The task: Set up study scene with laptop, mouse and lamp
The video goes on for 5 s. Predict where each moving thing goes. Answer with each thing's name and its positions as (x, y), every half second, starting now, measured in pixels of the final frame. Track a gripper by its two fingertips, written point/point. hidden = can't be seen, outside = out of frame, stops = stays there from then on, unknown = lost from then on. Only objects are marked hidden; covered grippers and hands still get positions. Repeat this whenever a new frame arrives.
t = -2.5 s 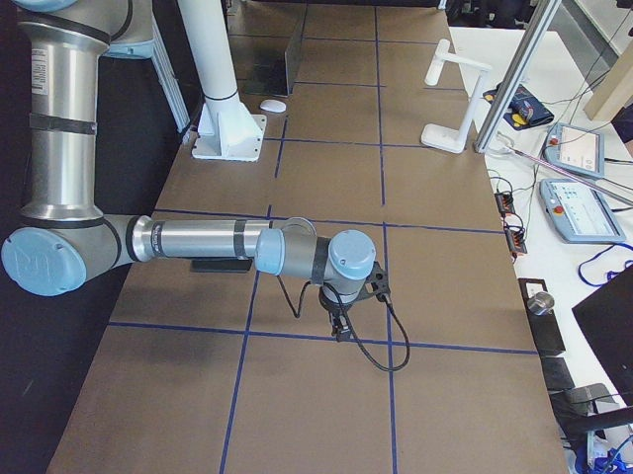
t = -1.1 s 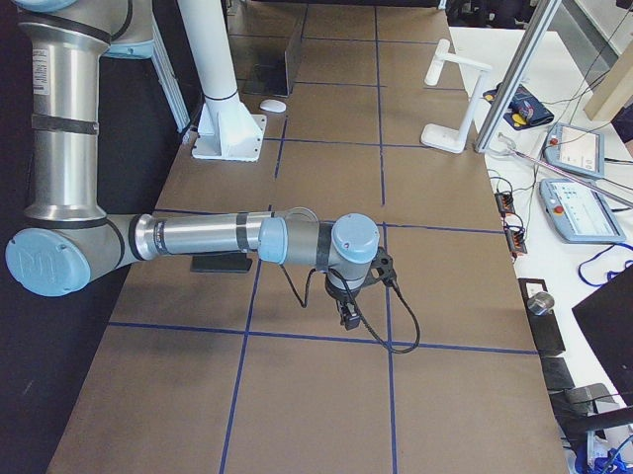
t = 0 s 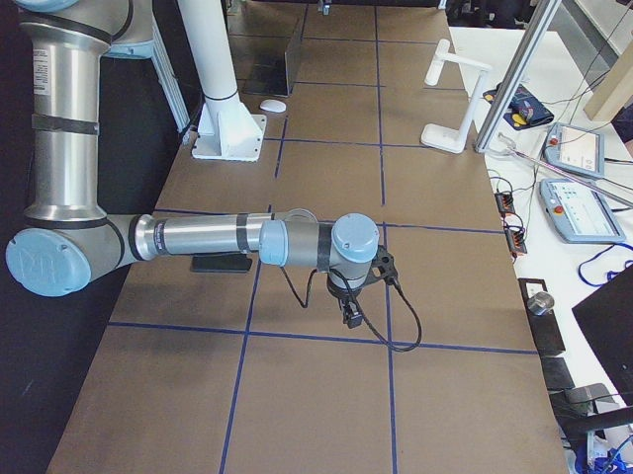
grey laptop: (278, 66) (278, 66) (278, 66) (278, 66) (278, 66) (278, 66) (285, 65) (294, 64) (307, 68) (331, 91) (354, 113)
robot's left gripper: (319, 10)/(324, 14) (303, 10)/(315, 14) (283, 18)/(299, 24) (281, 25)/(298, 31) (284, 28)/(302, 33) (286, 34)/(301, 38) (290, 38)/(296, 40) (296, 38)/(297, 39) (318, 35)/(319, 35) (346, 51)/(347, 51) (372, 75)/(374, 75)

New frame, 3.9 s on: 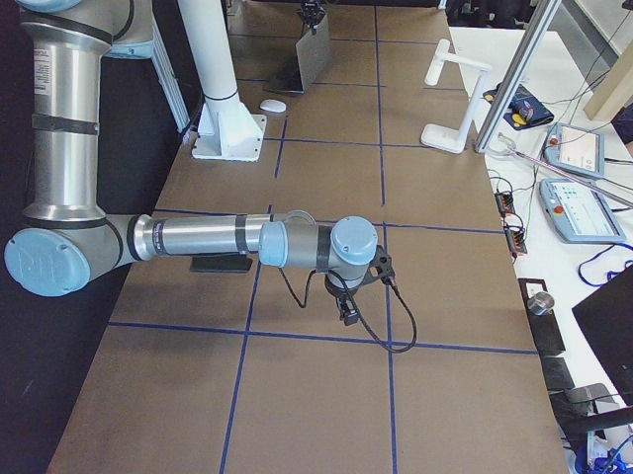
grey laptop: (302, 63) (325, 86) (349, 108) (369, 128) (373, 135) (378, 135) stops
robot's left gripper: (312, 34)/(313, 34) (340, 47)/(341, 47) (366, 69)/(367, 69) (389, 93)/(390, 93) (397, 102)/(399, 102) (401, 101)/(402, 101) (402, 100)/(406, 99) (391, 96)/(410, 92) (374, 85)/(393, 81) (347, 81)/(366, 81) (323, 85)/(337, 90)
robot's right gripper: (331, 285)/(344, 317) (331, 284)/(345, 316) (333, 284)/(346, 316) (333, 285)/(346, 317) (332, 287)/(345, 320) (332, 289)/(344, 322) (332, 289)/(344, 322) (339, 278)/(348, 311) (346, 250)/(346, 281) (319, 233)/(314, 261) (293, 234)/(285, 260)

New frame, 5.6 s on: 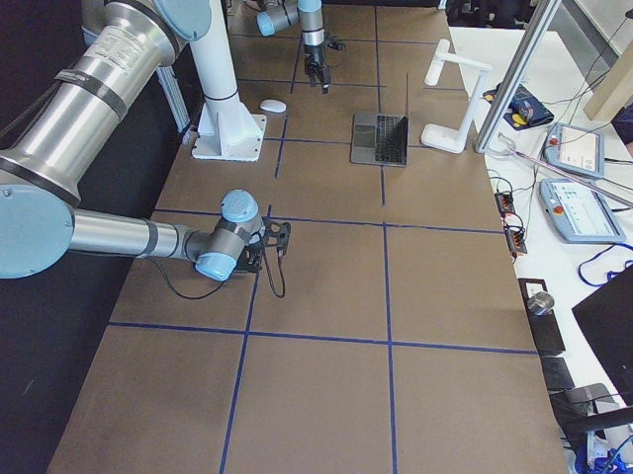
black mouse pad: (222, 262) (222, 262) (222, 262) (222, 262) hidden hidden hidden hidden hidden (373, 181) (378, 182)
robot's right gripper: (267, 242)/(260, 268) (257, 250)/(252, 276) (250, 251)/(245, 275) (246, 258)/(242, 275) (244, 266)/(243, 269) (256, 248)/(256, 248) (290, 221)/(290, 221) (339, 202)/(339, 203) (387, 191)/(386, 191) (404, 182)/(404, 182) (406, 178)/(404, 183)

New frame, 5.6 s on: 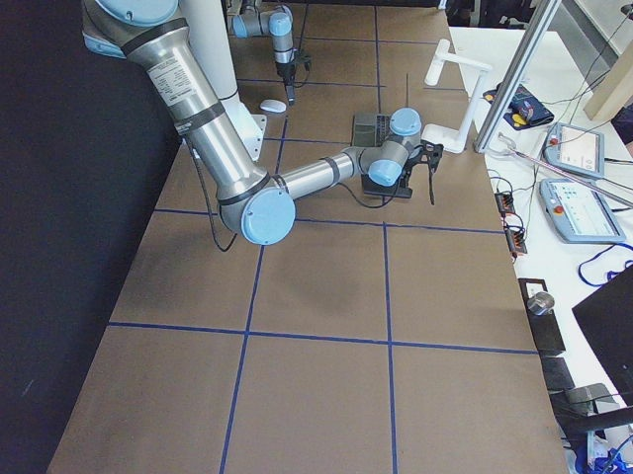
white computer mouse: (273, 106) (273, 106) (273, 106) (273, 106) (273, 106) (274, 105) (275, 104) (278, 104) (289, 107) (305, 122) (322, 137)
robot's left gripper: (288, 92)/(290, 104) (286, 87)/(279, 98) (283, 90)/(273, 100) (280, 95)/(272, 106) (275, 99)/(268, 110) (274, 100)/(266, 111) (274, 102)/(268, 111) (278, 101)/(273, 108) (287, 105)/(282, 111) (300, 116)/(295, 122) (318, 133)/(313, 140)
robot's right gripper: (414, 163)/(406, 185) (414, 158)/(406, 181) (419, 163)/(412, 188) (418, 165)/(412, 190) (417, 165)/(411, 190) (417, 163)/(411, 188) (415, 163)/(409, 188) (415, 163)/(408, 188) (416, 169)/(409, 196) (416, 178)/(409, 204) (412, 186)/(405, 212)

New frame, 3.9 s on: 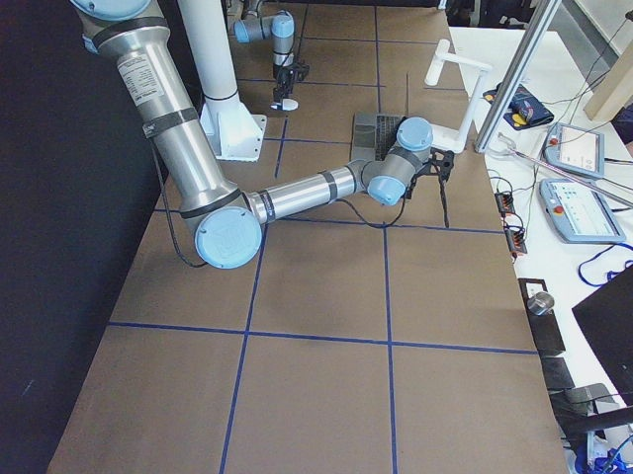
white computer mouse: (285, 104) (301, 118) (318, 133) (334, 147) (351, 158) (367, 170) (375, 174) (380, 176) (384, 178) stops
robot's left gripper: (285, 103)/(280, 110) (297, 113)/(291, 119) (314, 129)/(309, 136) (336, 148)/(332, 156) (355, 161)/(352, 170) (367, 170)/(365, 180) (380, 169)/(380, 179) (383, 170)/(382, 180) (383, 170)/(382, 180) (382, 168)/(382, 181) (379, 165)/(379, 177)
robot's right gripper: (416, 167)/(409, 193) (416, 175)/(410, 202) (413, 184)/(406, 211) (410, 191)/(403, 218) (410, 194)/(403, 220) (410, 194)/(403, 221) (411, 195)/(405, 221) (413, 196)/(406, 222) (413, 196)/(406, 222) (413, 195)/(407, 221) (417, 199)/(411, 225)

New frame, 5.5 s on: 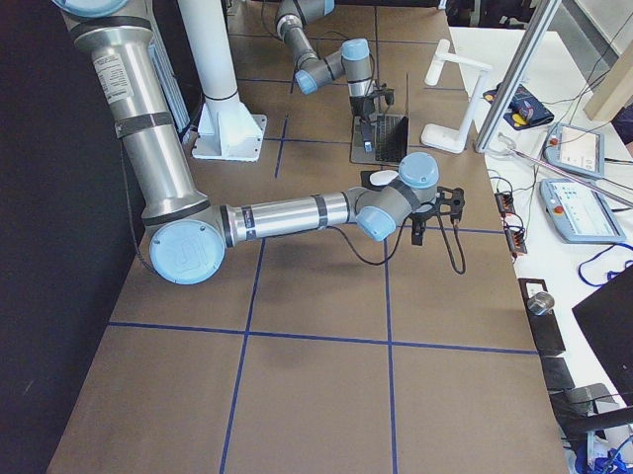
robot's left gripper: (368, 144)/(370, 153) (366, 106)/(367, 112) (369, 66)/(367, 70) (375, 36)/(370, 43) (374, 3)/(367, 13) outside outside outside outside outside outside
robot's right gripper: (422, 212)/(418, 240) (412, 241)/(414, 271) (409, 263)/(415, 295) (405, 274)/(412, 307) (405, 271)/(411, 304) (398, 263)/(406, 296) (371, 260)/(381, 292) (350, 273)/(359, 305) (348, 275)/(357, 307) (344, 277)/(352, 310) (332, 285)/(339, 319)

